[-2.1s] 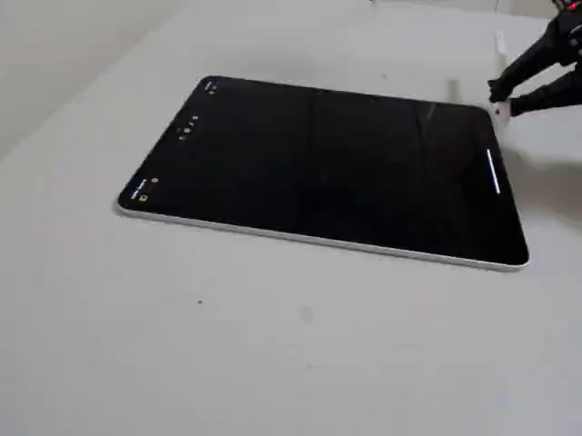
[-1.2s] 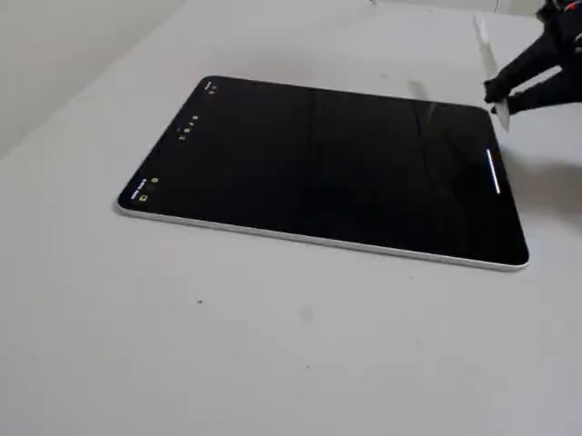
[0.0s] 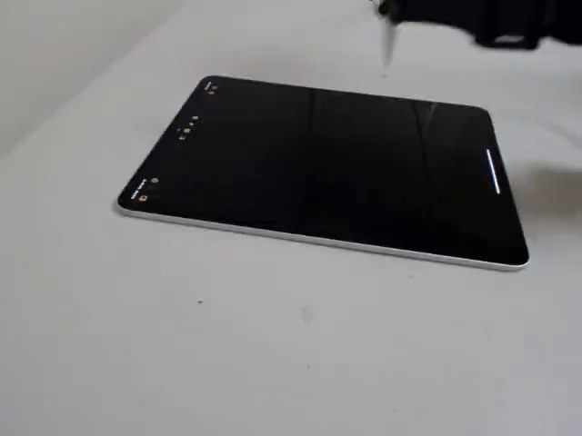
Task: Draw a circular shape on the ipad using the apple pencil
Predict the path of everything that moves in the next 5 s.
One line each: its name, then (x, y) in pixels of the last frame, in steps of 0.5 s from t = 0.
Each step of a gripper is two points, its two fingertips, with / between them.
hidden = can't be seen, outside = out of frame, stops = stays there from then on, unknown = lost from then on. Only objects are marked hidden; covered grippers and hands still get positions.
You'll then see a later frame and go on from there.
white Apple Pencil: (387, 2) (315, 43) (296, 56) (291, 61) (287, 66) (288, 70) (301, 75) (303, 69) (292, 64) (287, 66) hidden
black robot gripper: (381, 9)/(383, 8) (312, 73)/(310, 66) (294, 91)/(291, 84) (289, 99)/(286, 92) (285, 106)/(282, 98) (287, 113)/(284, 106) (302, 121)/(299, 113) (302, 112)/(300, 105) (290, 107)/(288, 100) (286, 110)/(283, 103) outside

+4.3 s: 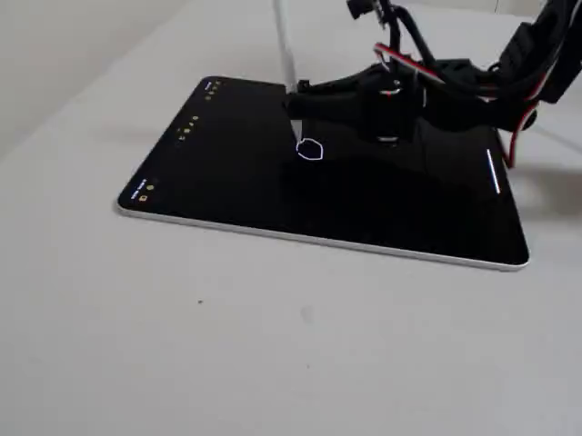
white Apple Pencil: (287, 66) hidden hidden hidden hidden hidden (490, 72) stops
black robot gripper: (286, 110)/(283, 103) outside outside outside outside outside (484, 94)/(490, 108) stops

